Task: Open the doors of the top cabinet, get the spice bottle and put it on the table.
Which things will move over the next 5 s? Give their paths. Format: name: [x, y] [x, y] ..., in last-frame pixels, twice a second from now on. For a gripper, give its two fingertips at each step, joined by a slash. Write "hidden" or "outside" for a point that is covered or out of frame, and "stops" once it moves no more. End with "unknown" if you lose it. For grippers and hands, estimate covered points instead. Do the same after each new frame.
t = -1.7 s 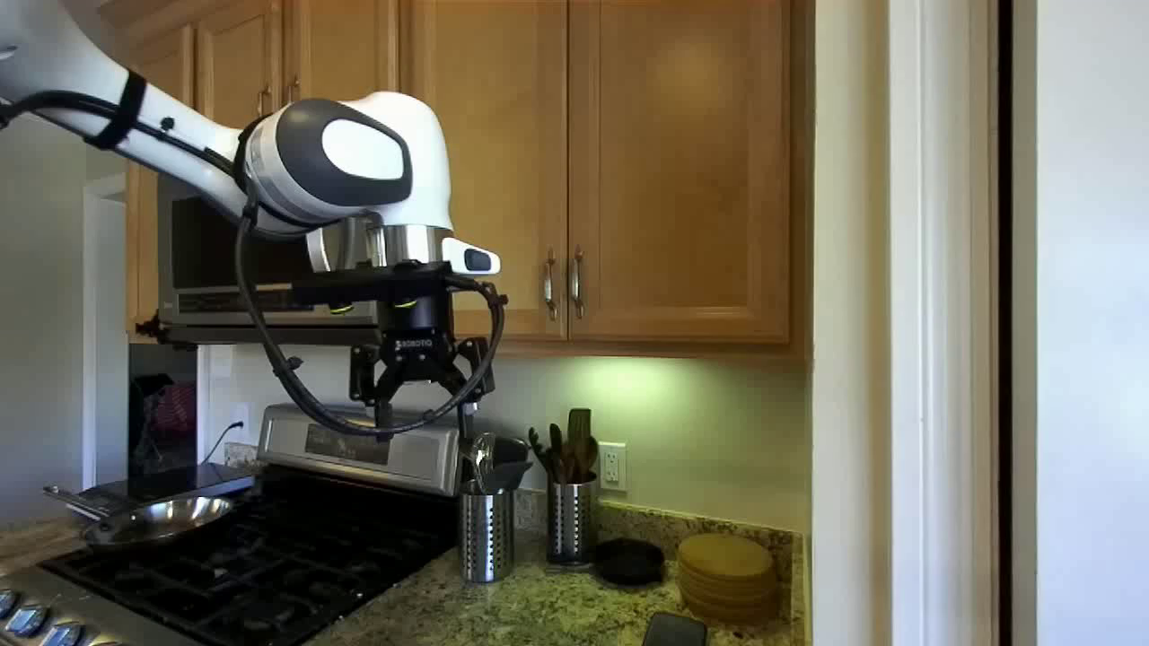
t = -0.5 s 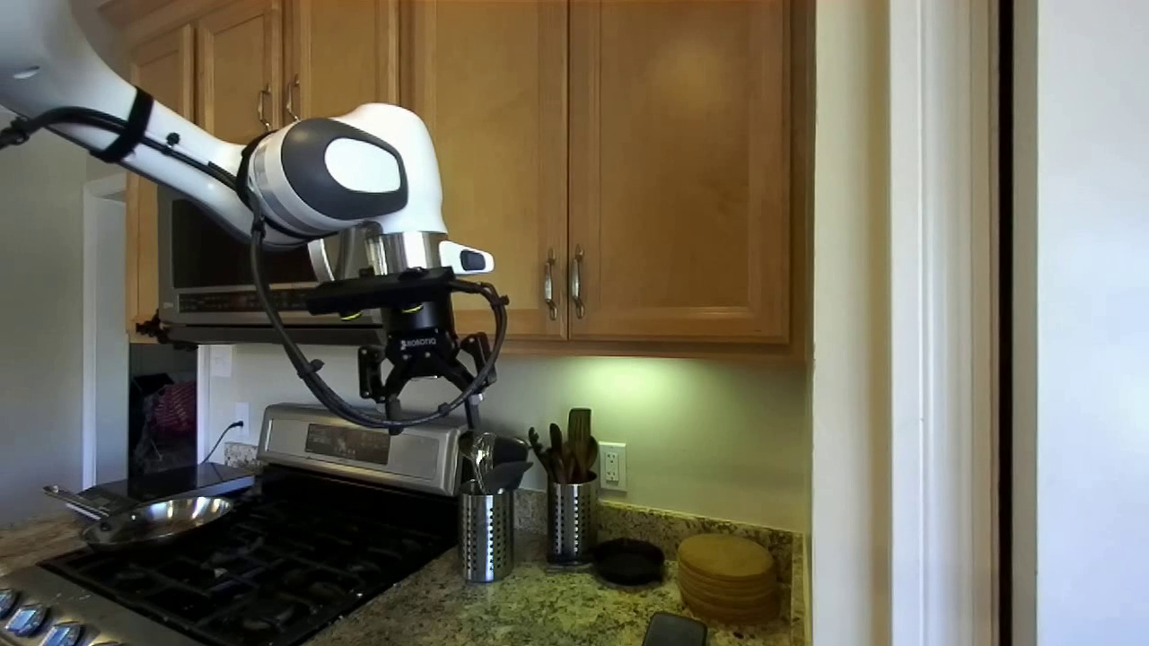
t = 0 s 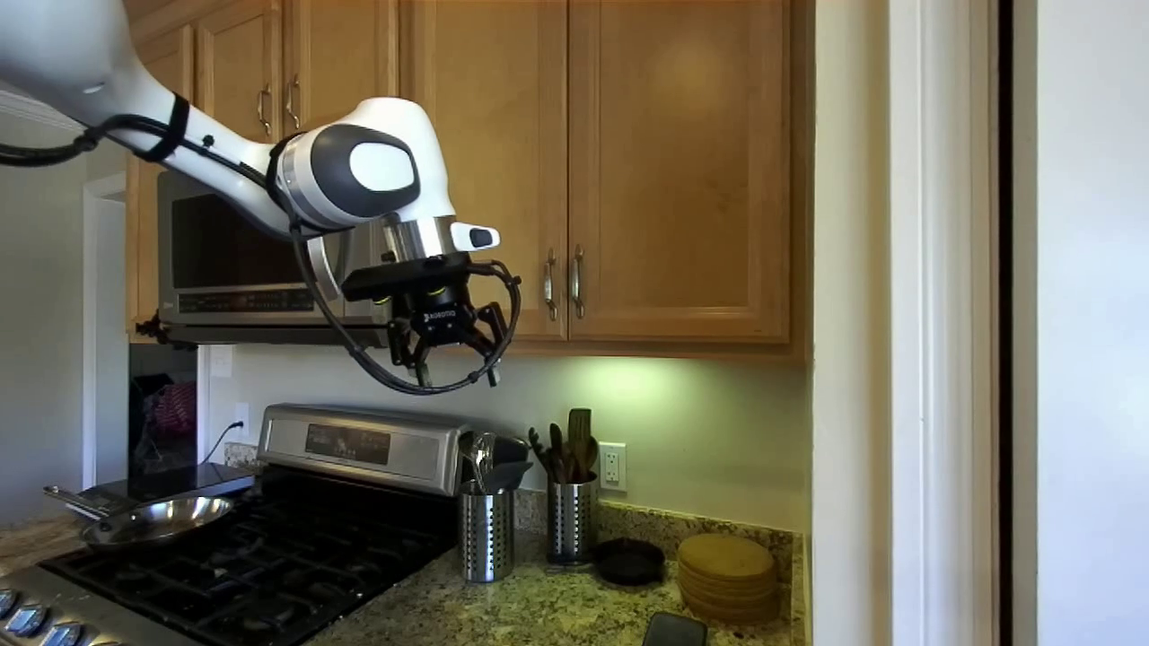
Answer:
gripper: [495, 384]/[433, 394] [509, 337]/[456, 341] [509, 334]/[457, 338] [542, 310]/[494, 316] [581, 285]/[544, 291] [600, 285]/[574, 289] [612, 268]/[569, 274] [606, 253]/[563, 260] [612, 281]/[572, 286] [594, 284]/[574, 286] [584, 285]/[577, 286]

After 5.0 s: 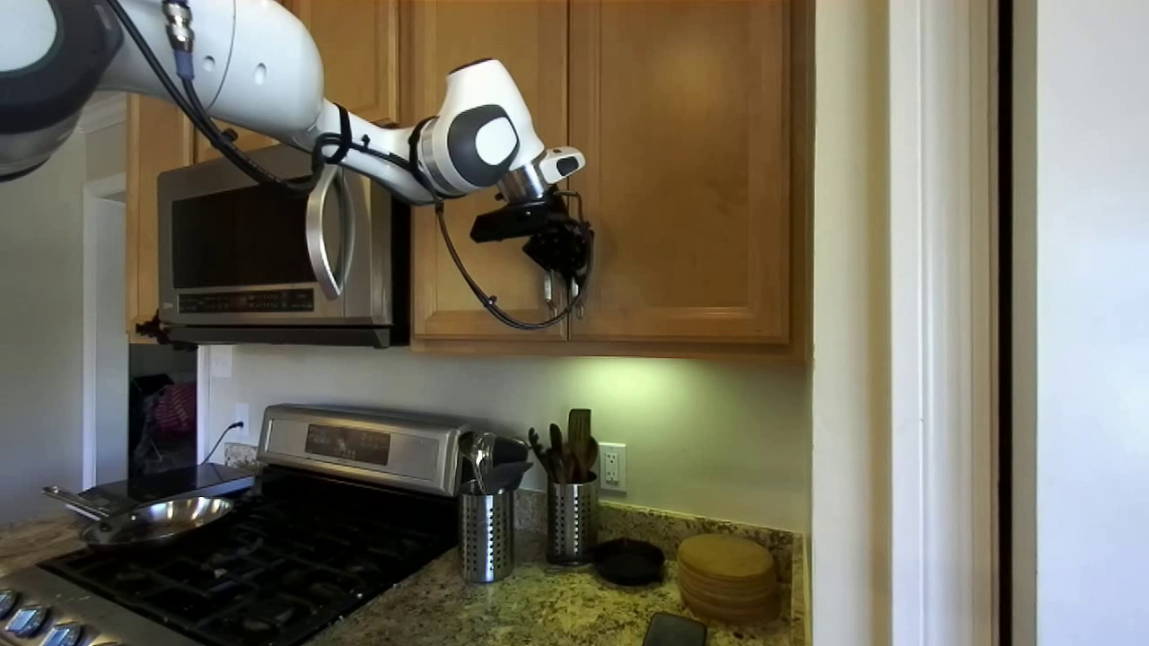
gripper: [584, 285]/[577, 286] [585, 285]/[577, 286] [582, 282]/[574, 284] [577, 279]/[569, 280] [581, 264]/[574, 267] [598, 230]/[580, 249] [543, 246]/[506, 292] [493, 244]/[453, 292] [534, 251]/[499, 293] [591, 288]/[575, 309] [628, 265]/[627, 266]

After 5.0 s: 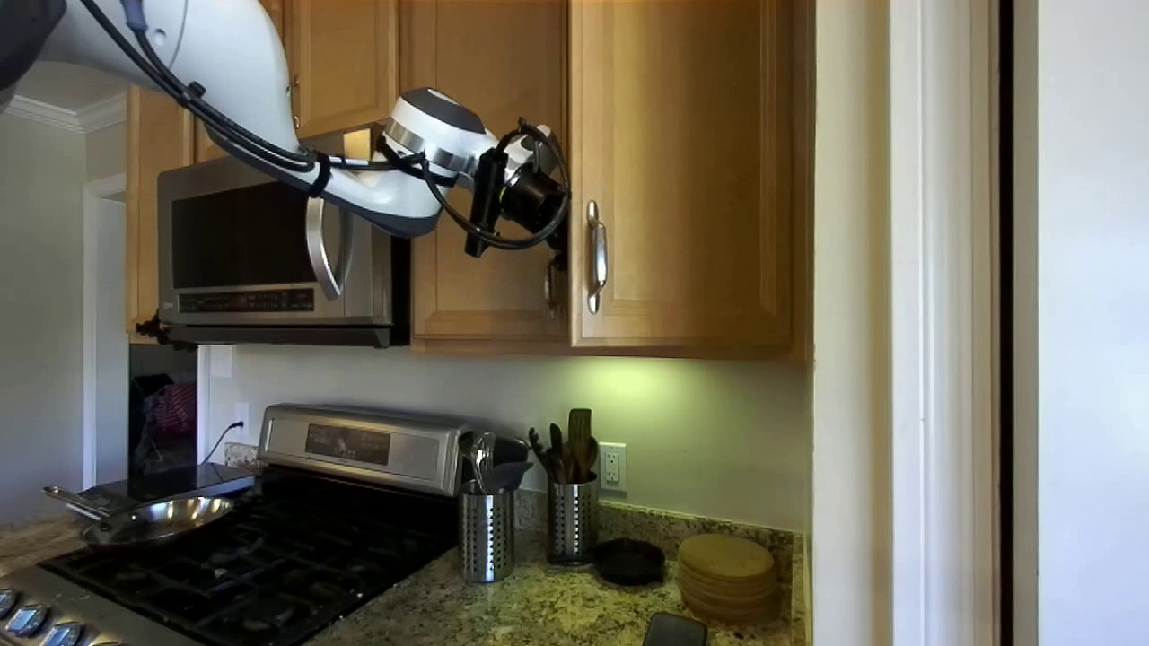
wooden cabinet door: [680, 172] [724, 174] [768, 176] [802, 178] stops
gripper: [628, 265]/[627, 266] [653, 242]/[653, 242] [606, 251]/[595, 264] [628, 297]/[597, 309] [638, 307]/[596, 312] [618, 293]/[574, 293] [615, 284]/[569, 286] [614, 287]/[568, 288] [605, 267]/[557, 266] [590, 252]/[543, 246] [570, 243]/[524, 232]

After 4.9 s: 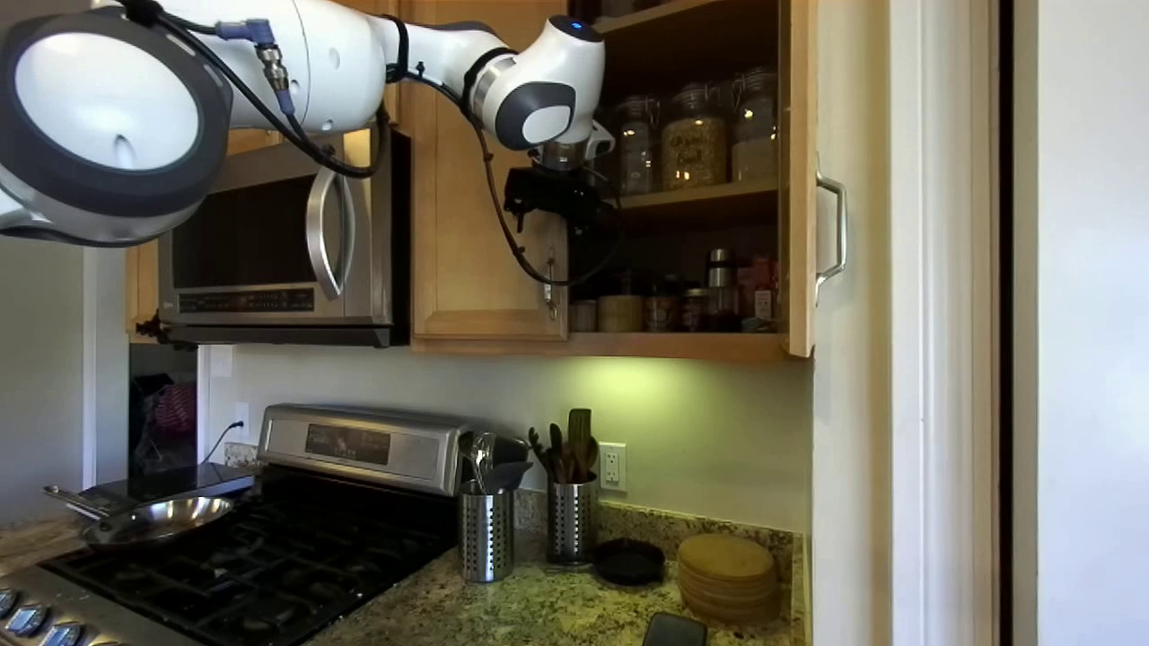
wooden cabinet door: [488, 169] [477, 169] [466, 169] [407, 169] [345, 169] [320, 169] stops
gripper: [571, 243]/[525, 233] [566, 240]/[518, 229] [529, 210]/[476, 198] [421, 147]/[358, 120] [478, 176]/[418, 158] [555, 207]/[502, 210] [544, 238]/[499, 253] [547, 258]/[502, 273] [543, 259]/[498, 274] [525, 264]/[481, 274] [508, 273]/[466, 281]

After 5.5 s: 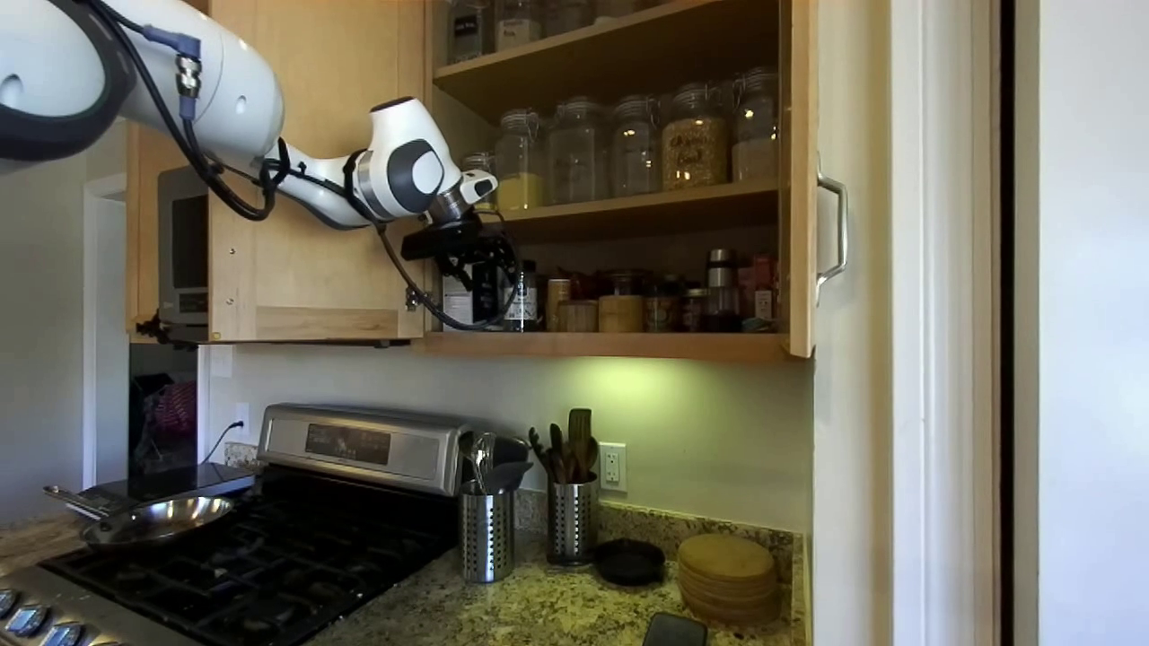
spice bottle with white label: [519, 296] [519, 296] [519, 296] [522, 296] [522, 296] [522, 296] [522, 296] [522, 296] [525, 295] [525, 284] [520, 266]
gripper: [513, 282]/[474, 289] [518, 278]/[478, 285] [520, 268]/[480, 277] [528, 265]/[489, 275] [533, 257]/[495, 269] [535, 265]/[496, 277] [540, 278]/[501, 289] [542, 282]/[504, 292] [542, 292]/[514, 299] [546, 286]/[520, 292] [533, 258]/[506, 262]

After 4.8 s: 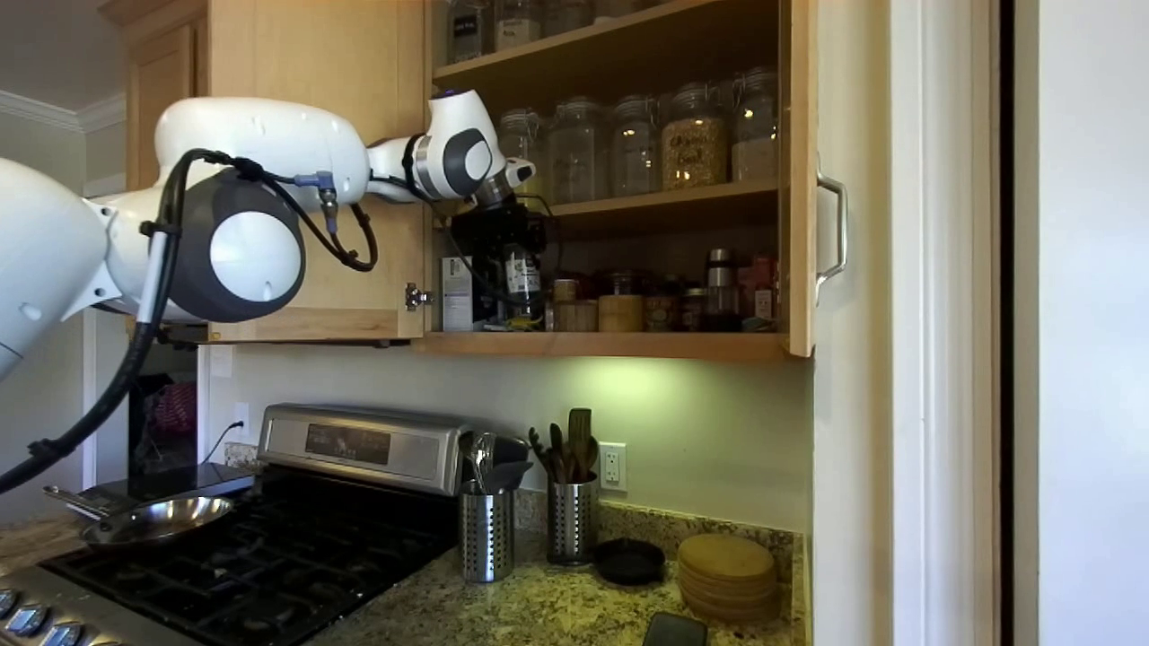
spice bottle with white label: [522, 271] [517, 258] [519, 271] [521, 306] [521, 339] [500, 375] [451, 391] [458, 405] [464, 419] [471, 441] [478, 477]
gripper: [539, 269]/[512, 274] [531, 255]/[502, 258] [539, 264]/[509, 268] [542, 302]/[512, 305] [543, 328]/[514, 331] [524, 370]/[495, 371] [466, 385]/[442, 384] [471, 390]/[447, 388] [474, 401]/[450, 399] [486, 437]/[463, 432] [494, 473]/[472, 465]

